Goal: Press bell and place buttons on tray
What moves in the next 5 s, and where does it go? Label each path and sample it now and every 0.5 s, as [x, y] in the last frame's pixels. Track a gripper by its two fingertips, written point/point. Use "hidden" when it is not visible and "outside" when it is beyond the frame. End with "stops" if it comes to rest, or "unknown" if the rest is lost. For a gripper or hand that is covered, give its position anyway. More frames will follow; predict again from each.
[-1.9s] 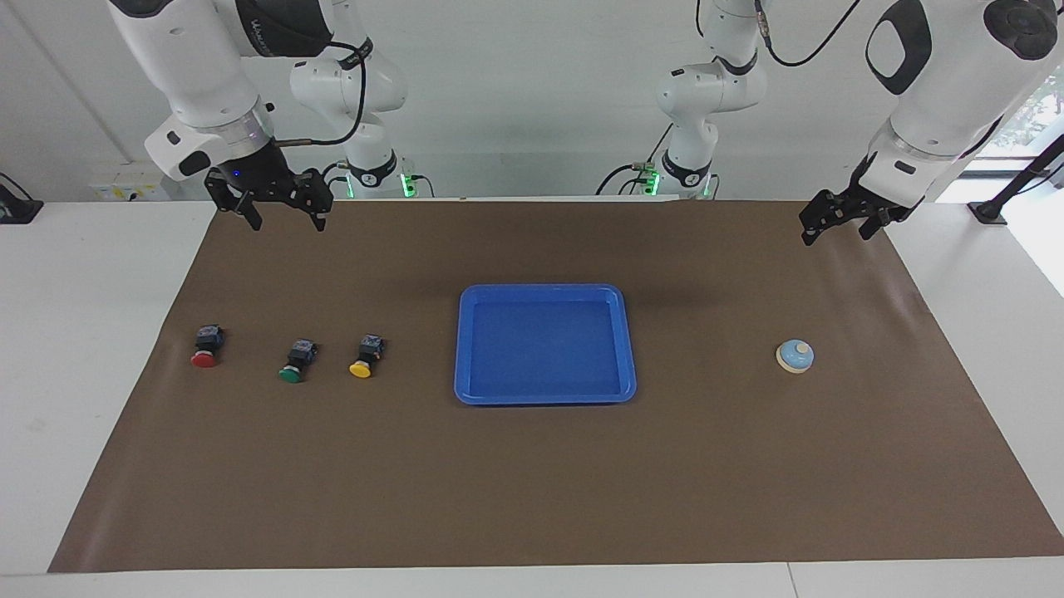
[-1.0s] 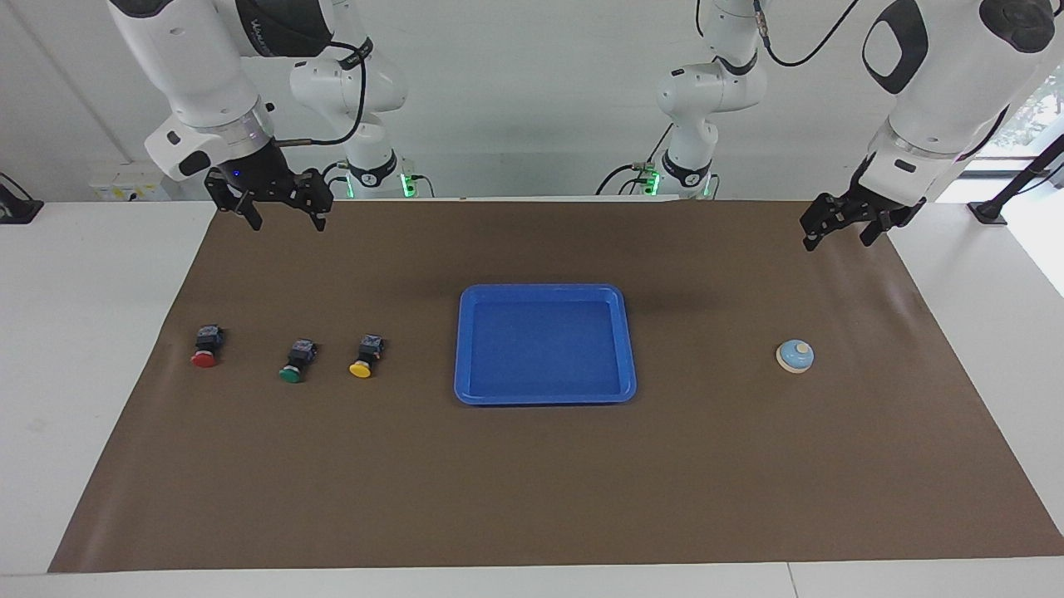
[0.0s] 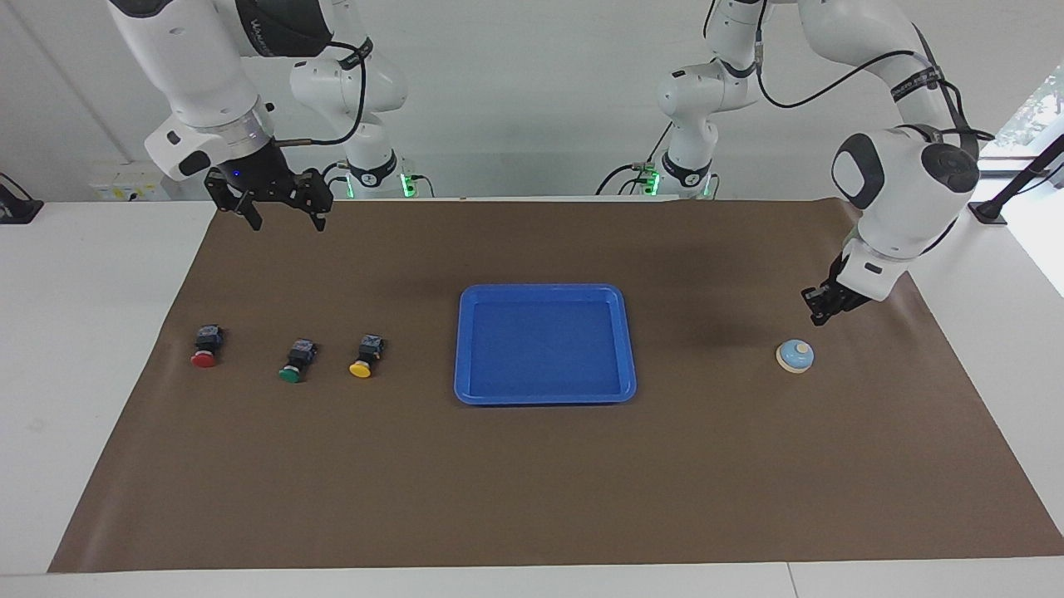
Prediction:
robot's left gripper: [823, 321]/[823, 321] [816, 339]/[817, 339] [809, 343]/[810, 343] [805, 346]/[805, 346] [805, 347]/[805, 346] [813, 334]/[813, 334] [820, 305]/[831, 303] [816, 259]/[865, 252] [809, 240]/[860, 235] [810, 233]/[862, 228] [807, 228]/[859, 223]
robot's right gripper: [259, 224]/[318, 225] [259, 224]/[318, 225] [259, 224]/[318, 225] [259, 224]/[318, 225] [259, 224]/[318, 225] [259, 224]/[318, 225] [259, 224]/[318, 225] [259, 224]/[318, 225] [258, 222]/[317, 224] [249, 217]/[307, 220] [283, 246]/[337, 249]

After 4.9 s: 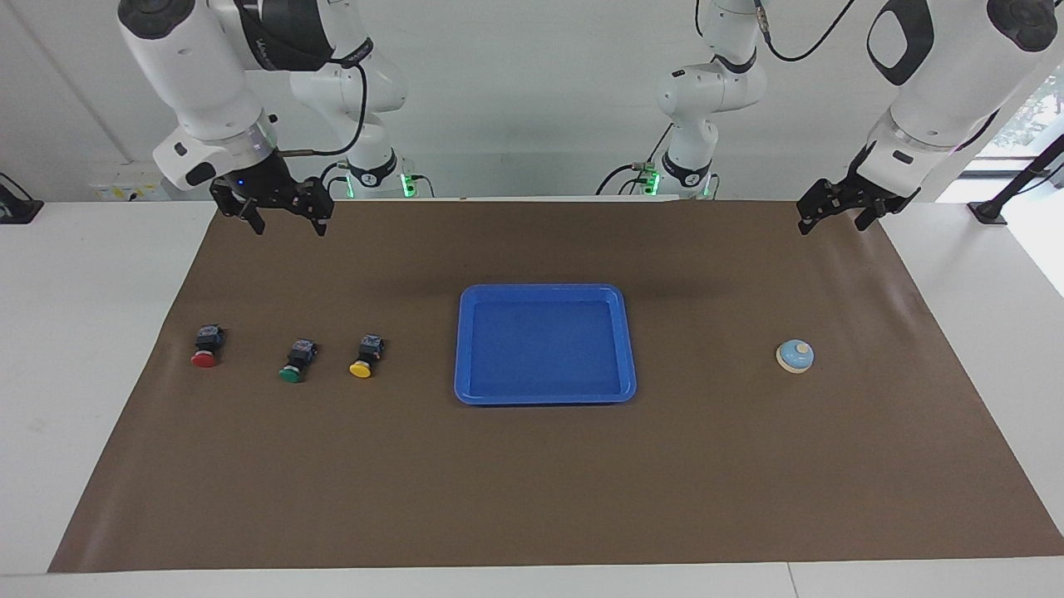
yellow push button: [366, 355] [366, 355] [366, 355] [363, 355] [364, 352] [418, 334] [467, 328] [496, 342] stops
robot's right gripper: [271, 237]/[327, 239] [328, 310]/[375, 315] [339, 339]/[383, 343] [349, 355]/[379, 359] [355, 352]/[374, 355] [440, 324]/[460, 323] [479, 342]/[497, 340] [486, 345]/[507, 342] [412, 331]/[460, 334] [292, 332]/[341, 340] [275, 345]/[318, 355]

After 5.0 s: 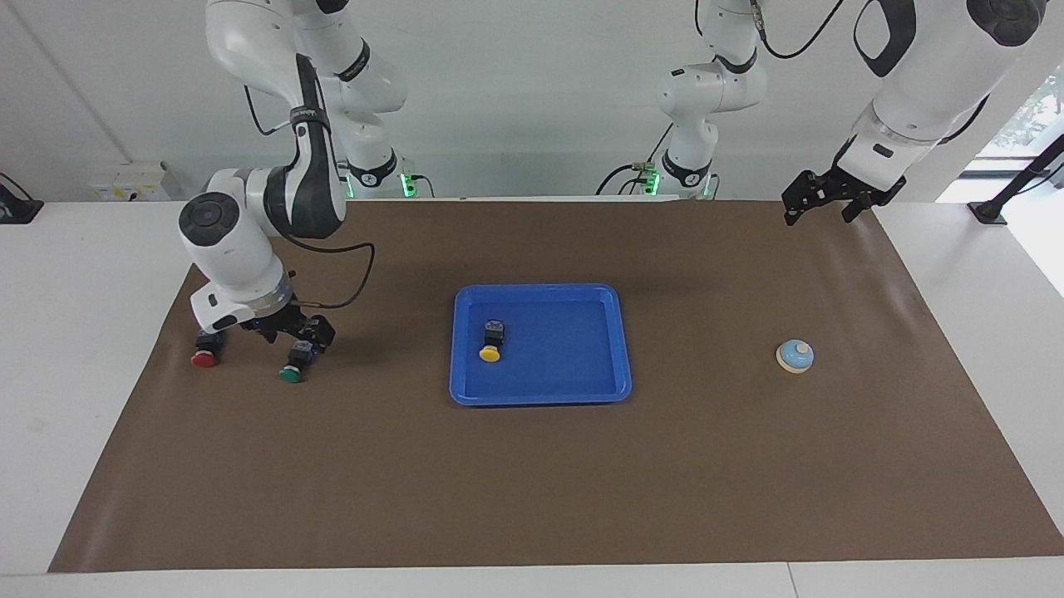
green push button: [298, 360] [304, 362] [325, 352] [449, 322] [521, 322] [538, 329] stops
robot's right gripper: [275, 345]/[318, 355] [293, 360]/[313, 365] [318, 349]/[337, 353] [449, 310]/[470, 312] [527, 324]/[546, 324] [524, 330]/[544, 331] [487, 313]/[533, 321] [317, 310]/[368, 322] [185, 327]/[237, 327] [171, 329]/[221, 326] [175, 335]/[223, 332]

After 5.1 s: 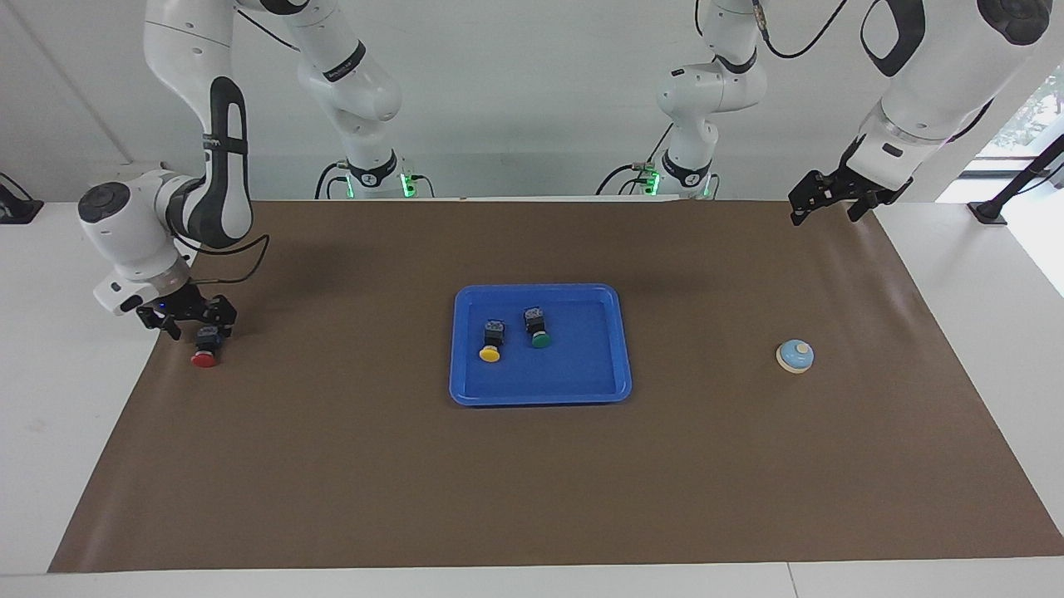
red push button: [206, 346] [205, 346] [248, 347] [367, 322] [500, 295] [572, 321] [576, 323] stops
robot's right gripper: [177, 335]/[224, 333] [198, 342]/[219, 341] [246, 337]/[268, 337] [409, 298]/[432, 301] [511, 289]/[532, 290] [565, 321]/[584, 321] [563, 318]/[594, 318] [471, 308]/[520, 316] [315, 280]/[371, 283] [238, 207]/[297, 206] [241, 206]/[300, 204]

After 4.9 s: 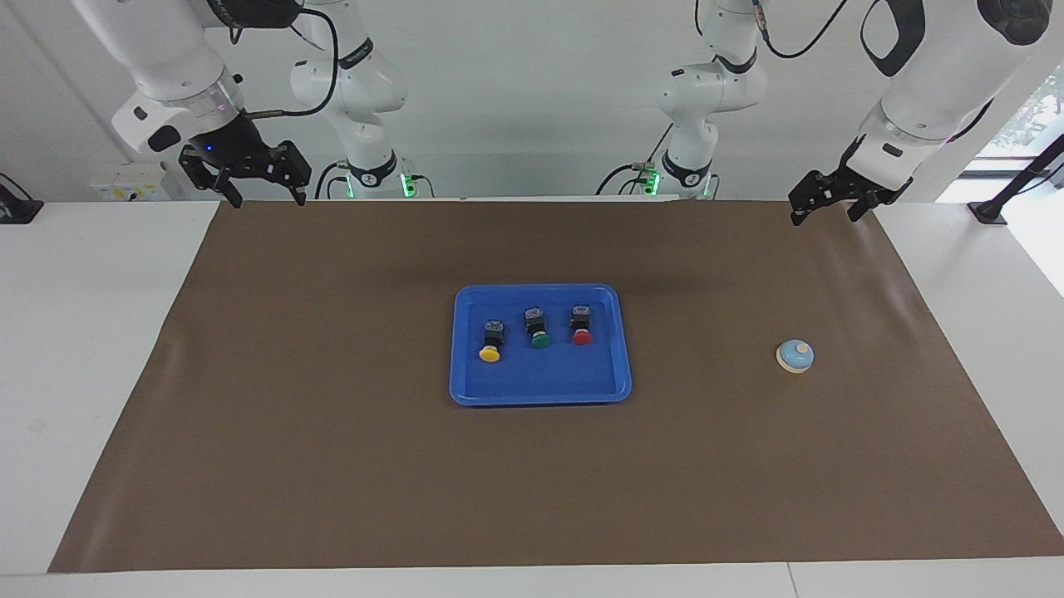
robot's left gripper: [801, 219]/[854, 214] [801, 219]/[854, 214] [801, 219]/[854, 214] [801, 219]/[854, 214] [801, 219]/[854, 214] [813, 234]/[844, 230] [816, 299]/[817, 299] [808, 331]/[809, 331] [808, 345]/[808, 345] stops

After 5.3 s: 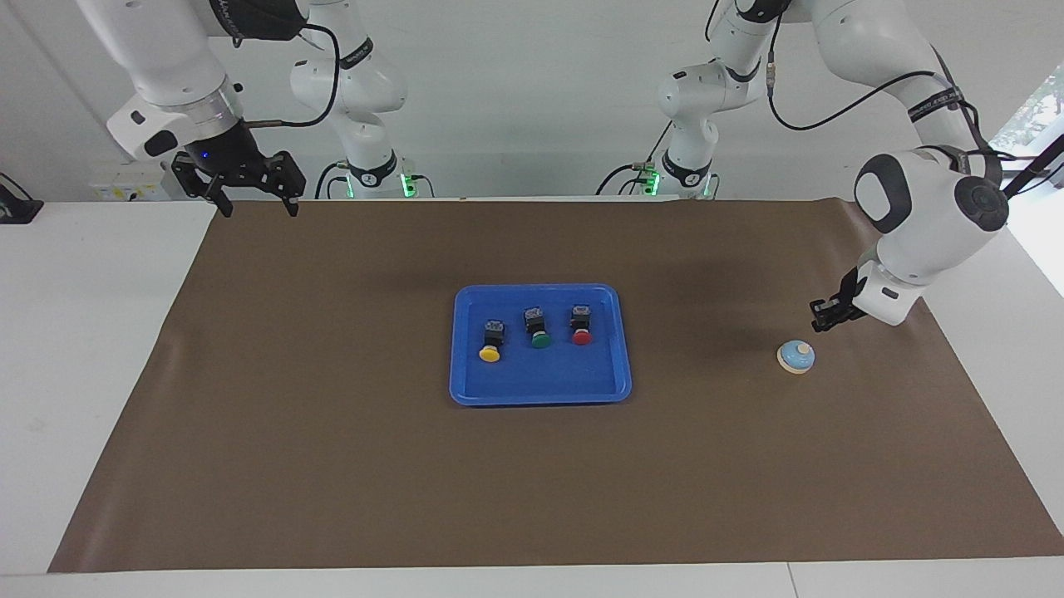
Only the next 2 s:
robot's left gripper: [822, 328]/[827, 327] [812, 247]/[859, 240] [812, 220]/[861, 212] [802, 221]/[852, 214] [802, 220]/[852, 214]

